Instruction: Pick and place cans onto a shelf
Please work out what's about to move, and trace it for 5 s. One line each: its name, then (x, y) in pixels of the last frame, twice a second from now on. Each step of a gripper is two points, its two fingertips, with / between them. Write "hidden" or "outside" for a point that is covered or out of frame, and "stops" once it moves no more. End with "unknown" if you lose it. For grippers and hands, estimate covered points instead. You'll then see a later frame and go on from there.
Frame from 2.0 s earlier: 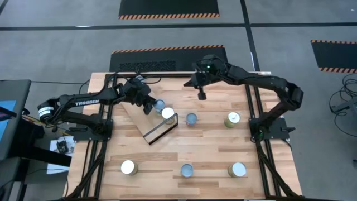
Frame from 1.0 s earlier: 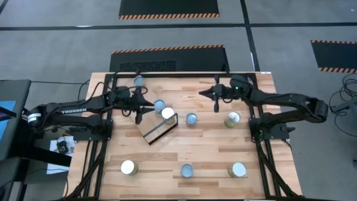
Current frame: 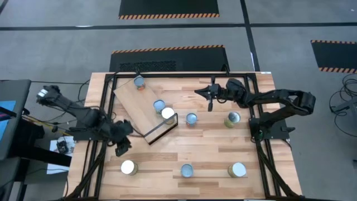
green can with silver lid: (129, 167) (130, 167) (131, 166) (136, 161) (137, 143) (140, 102) (145, 92) (149, 94) (149, 96) stops
robot's left gripper: (130, 144)/(131, 147) (132, 155)/(133, 160) (129, 159)/(129, 162) (132, 153)/(132, 153) (130, 134)/(130, 134) (130, 97)/(130, 97) (137, 84)/(137, 84) (143, 90)/(143, 90) (144, 91)/(144, 91) stops

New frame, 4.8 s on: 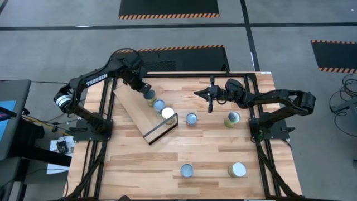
small orange can: hidden hidden hidden (139, 83) (141, 84) hidden hidden hidden (150, 81) (168, 85) (190, 90)
robot's left gripper: (145, 92)/(145, 92) (146, 91)/(147, 92) (138, 82)/(139, 83) (138, 79)/(138, 79) (140, 83)/(140, 83) (143, 88)/(143, 88) (143, 87)/(143, 87) (142, 81)/(144, 83) (140, 75)/(142, 80) (150, 69)/(150, 69) (154, 77)/(154, 77)
robot's right gripper: (194, 93)/(194, 93) (194, 93)/(194, 93) (194, 93)/(194, 93) (194, 93)/(194, 93) (194, 93)/(194, 93) (194, 93)/(194, 93) (194, 93)/(194, 93) (194, 93)/(194, 93) (194, 93)/(194, 93) (195, 91)/(195, 90) (193, 86)/(194, 85)

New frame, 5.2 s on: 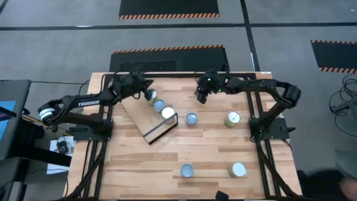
small orange can: (199, 92) (222, 97) (245, 103) hidden hidden hidden hidden hidden hidden hidden hidden
robot's right gripper: (196, 90)/(198, 86) (199, 97)/(203, 90) (220, 95)/(223, 89) (241, 102)/(242, 98) (248, 108)/(249, 101) (240, 102)/(242, 95) (249, 104)/(249, 103) (245, 102)/(245, 102) (244, 96)/(244, 95) (240, 96)/(241, 90) (243, 98)/(245, 95)

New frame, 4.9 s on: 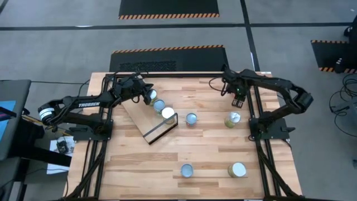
robot's right gripper: (242, 98)/(244, 94) (238, 93)/(238, 92) (231, 85)/(233, 82) (233, 90)/(234, 83) (233, 88)/(234, 82) (234, 90)/(234, 84) (234, 85)/(234, 84) (231, 83)/(231, 83) (233, 85)/(234, 82) (234, 87)/(236, 81) (233, 88)/(236, 81)

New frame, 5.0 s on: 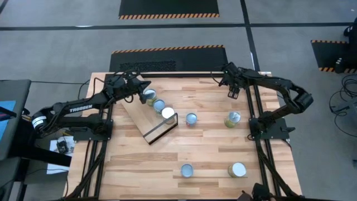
small orange can: hidden hidden hidden (235, 83) (205, 83) (177, 73) (168, 78) stops
robot's left gripper: (151, 82)/(151, 82) (151, 82)/(151, 82) (150, 82)/(150, 82) (150, 82)/(150, 82) (150, 82)/(150, 82) (149, 80)/(149, 80) (151, 83)/(152, 86) (162, 80)/(163, 86) (165, 79)/(166, 85) (165, 81)/(165, 84) (165, 83)/(165, 84)
robot's right gripper: (233, 88)/(236, 81) (235, 86)/(238, 79) (236, 81)/(237, 79) (234, 80)/(234, 80) (207, 78)/(207, 78) (179, 68)/(179, 68) (168, 72)/(168, 72) (169, 73)/(169, 73) (168, 74)/(168, 73) (167, 74)/(167, 74) (166, 75)/(166, 75)

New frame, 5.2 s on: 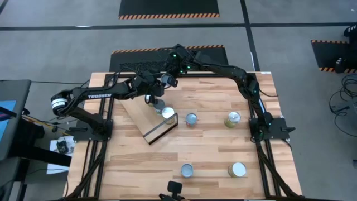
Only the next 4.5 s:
small orange can: (166, 80) (164, 79) (160, 76) (148, 73) (136, 81) (140, 87) (141, 89) (142, 91) stops
robot's left gripper: (165, 84)/(165, 84) (164, 84)/(164, 84) (163, 81)/(163, 81) (146, 75)/(146, 75) (140, 84)/(140, 84) (143, 90)/(143, 90) (144, 91)/(144, 92) (144, 91)/(145, 92) (138, 85)/(139, 86) (140, 89)/(140, 89)
robot's right gripper: (165, 75)/(166, 75) (164, 76)/(166, 71) (168, 69)/(169, 64) (176, 59)/(176, 58) (178, 65)/(178, 65) (178, 63)/(179, 62) (178, 63)/(178, 63) (178, 63)/(178, 63) (182, 64)/(182, 64) (192, 94)/(192, 94)

